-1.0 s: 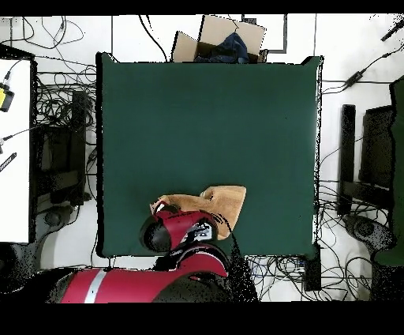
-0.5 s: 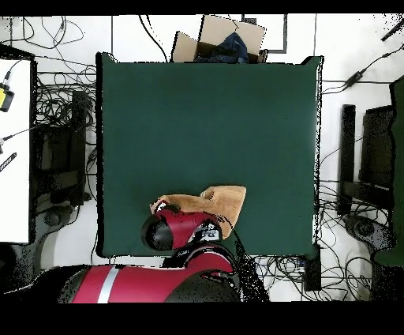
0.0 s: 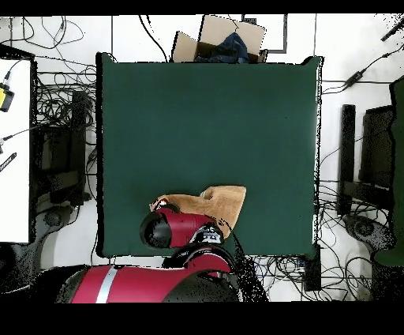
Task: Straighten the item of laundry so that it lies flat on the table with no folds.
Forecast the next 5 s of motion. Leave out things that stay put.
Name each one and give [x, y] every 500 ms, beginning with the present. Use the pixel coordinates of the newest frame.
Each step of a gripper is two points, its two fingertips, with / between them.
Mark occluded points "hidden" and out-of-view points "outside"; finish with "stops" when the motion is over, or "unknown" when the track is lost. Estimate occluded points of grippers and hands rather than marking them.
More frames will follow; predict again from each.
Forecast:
tan towel: [202, 214] [202, 214] [201, 215] [195, 216] [188, 218] [183, 221] stops
gripper: [175, 205]/[175, 205] [175, 206]/[175, 206] [173, 206]/[173, 206] [166, 211]/[166, 211] [159, 219]/[159, 219] stops

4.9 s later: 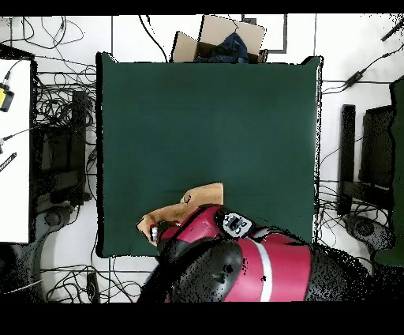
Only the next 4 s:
tan towel: [184, 220] [184, 220] [184, 220] [184, 220] [188, 218] [197, 210] [207, 199] [212, 192] [215, 188]
gripper: [160, 221]/[160, 221] [160, 222]/[160, 222] [160, 223]/[160, 223] [161, 223]/[161, 223] [163, 222]/[163, 222] [174, 215]/[174, 215] [185, 200]/[185, 200] [189, 192]/[189, 192] [193, 188]/[193, 188]

